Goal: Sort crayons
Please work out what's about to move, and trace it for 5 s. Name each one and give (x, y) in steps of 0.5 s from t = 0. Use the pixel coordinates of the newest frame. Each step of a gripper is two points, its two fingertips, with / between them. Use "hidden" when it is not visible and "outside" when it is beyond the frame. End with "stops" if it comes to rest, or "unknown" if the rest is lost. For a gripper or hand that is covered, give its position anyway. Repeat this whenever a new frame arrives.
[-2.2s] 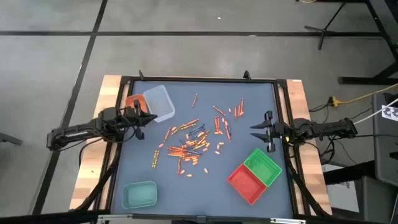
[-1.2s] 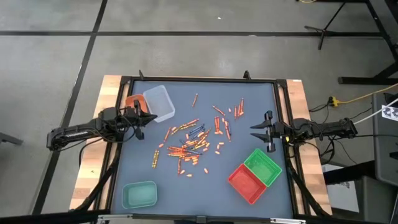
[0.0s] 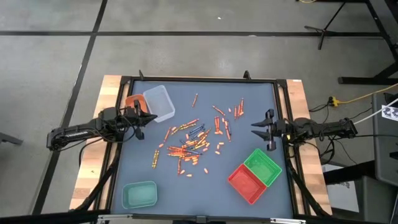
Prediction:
orange crayon: (242, 105) (242, 105) (242, 105) (242, 105) (242, 105) (242, 105) (242, 106) (243, 106) (244, 107) (246, 114) (249, 129)
robot's right gripper: (251, 131)/(251, 125) (256, 115)/(257, 110) (257, 101)/(260, 98) (252, 88)/(257, 87) (245, 94)/(249, 93) (241, 98)/(245, 98) (241, 102)/(245, 101) (244, 102)/(245, 101) (244, 101)/(245, 100) (241, 108)/(241, 108) (242, 124)/(242, 124)

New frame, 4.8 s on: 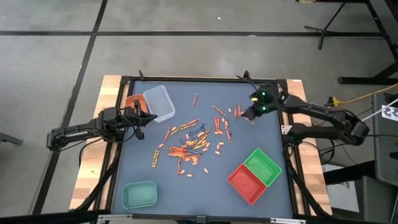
orange crayon: (248, 119) (251, 143) (257, 161) (263, 168) (264, 170) (264, 172) stops
robot's left gripper: (158, 117)/(158, 117) (158, 117)/(158, 117) (158, 117)/(158, 117) (158, 117)/(158, 117) (158, 117)/(158, 117) (158, 118)/(158, 118) (157, 123)/(157, 123) (158, 124)/(158, 125) (165, 126)/(164, 130) (173, 127)/(174, 131) (171, 129)/(172, 133)
robot's right gripper: (242, 116)/(242, 116) (243, 140)/(243, 140) (251, 162)/(251, 161) (257, 170)/(257, 169) (261, 168)/(261, 167) (260, 169)/(261, 165) (260, 169)/(261, 165) (260, 170)/(261, 165) (249, 167)/(249, 163) (240, 148)/(242, 143) (239, 141)/(241, 135)

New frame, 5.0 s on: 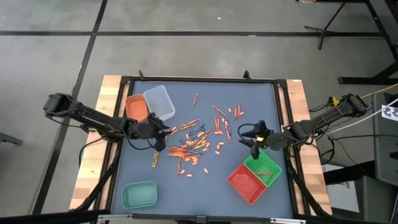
orange crayon: (167, 134) (167, 134) hidden hidden hidden (177, 140) (180, 137) (180, 120) (170, 105) (159, 104) (158, 105)
robot's left gripper: (171, 129)/(172, 133) (169, 133)/(171, 135) (168, 134)/(169, 137) (167, 135)/(168, 137) (168, 136)/(168, 136) (175, 139)/(175, 139) (182, 139)/(182, 139) (181, 121)/(182, 121) (169, 102)/(170, 103) (158, 105)/(158, 105) (158, 105)/(158, 106)

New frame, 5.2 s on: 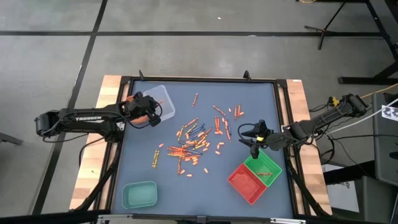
orange crayon: (157, 105) (165, 110) stops
robot's left gripper: (158, 105)/(158, 106) (158, 104)/(161, 107) (164, 124)/(166, 127) (153, 148)/(155, 150) (158, 159)/(160, 161) (157, 158)/(160, 160) (158, 156)/(160, 158) (157, 156)/(159, 158) (155, 156)/(158, 158) (152, 155)/(155, 157) (150, 154)/(152, 156)

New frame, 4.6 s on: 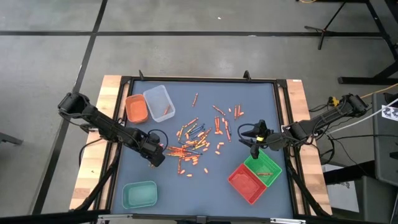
robot's left gripper: (152, 155)/(154, 157) (149, 154)/(152, 156) (149, 155)/(150, 155) (150, 154)/(150, 154) (157, 143)/(157, 143) (159, 125)/(159, 125) (154, 108)/(154, 108) (144, 98)/(145, 99) (140, 100)/(141, 100) stops
robot's right gripper: (239, 140)/(241, 135) (239, 140)/(241, 135) (239, 140)/(241, 135) (239, 140)/(241, 135) (239, 140)/(241, 135) (239, 140)/(241, 135) (239, 140)/(241, 135) (239, 140)/(241, 135) (239, 140)/(241, 135) (239, 140)/(242, 134) (241, 128)/(244, 123)

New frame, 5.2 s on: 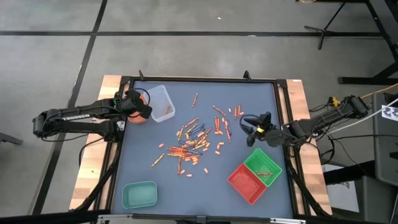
robot's right gripper: (240, 124)/(244, 119) (241, 108)/(246, 105) (239, 106)/(244, 104) (237, 110)/(242, 108) (237, 110)/(242, 108) (237, 110)/(242, 108) (237, 109)/(240, 108) (238, 109)/(239, 108) (234, 111)/(234, 110) (226, 128)/(226, 128) (233, 161)/(233, 160)

